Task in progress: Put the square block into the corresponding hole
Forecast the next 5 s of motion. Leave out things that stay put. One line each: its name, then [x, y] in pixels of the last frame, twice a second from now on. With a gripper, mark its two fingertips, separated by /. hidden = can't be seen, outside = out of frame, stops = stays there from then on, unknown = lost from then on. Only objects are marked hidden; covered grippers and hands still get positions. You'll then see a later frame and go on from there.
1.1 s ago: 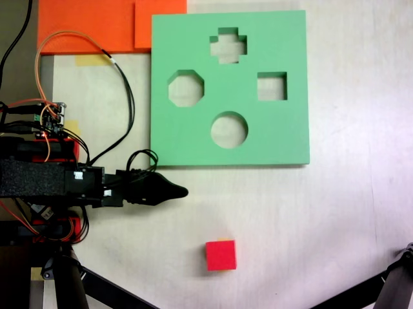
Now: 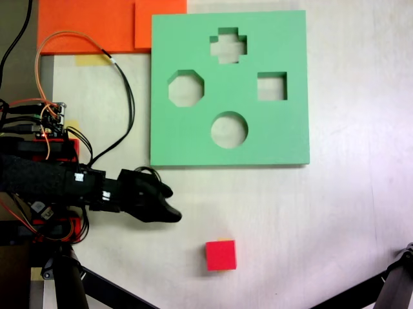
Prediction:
red square block: [221, 255] [221, 255] [221, 255] [221, 255] [221, 255] hidden hidden [226, 149] [252, 94] [257, 91] [267, 85]
black robot gripper: [172, 193]/[181, 217] [150, 209]/[147, 242] [171, 221]/[168, 257] [203, 232]/[203, 269] [222, 237]/[223, 271] [220, 232]/[219, 259] [219, 184]/[218, 213] [225, 132]/[224, 161] [250, 76]/[249, 106] [254, 74]/[253, 104] [263, 69]/[262, 99]

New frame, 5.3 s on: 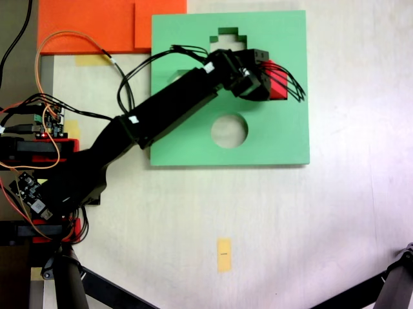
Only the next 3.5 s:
black robot gripper: [268, 66]/[268, 97] [271, 66]/[270, 101] [273, 66]/[272, 106] [263, 83]/[262, 120] [234, 125]/[234, 149] [205, 168]/[206, 177] [187, 194]/[188, 195] [186, 194]/[187, 195]

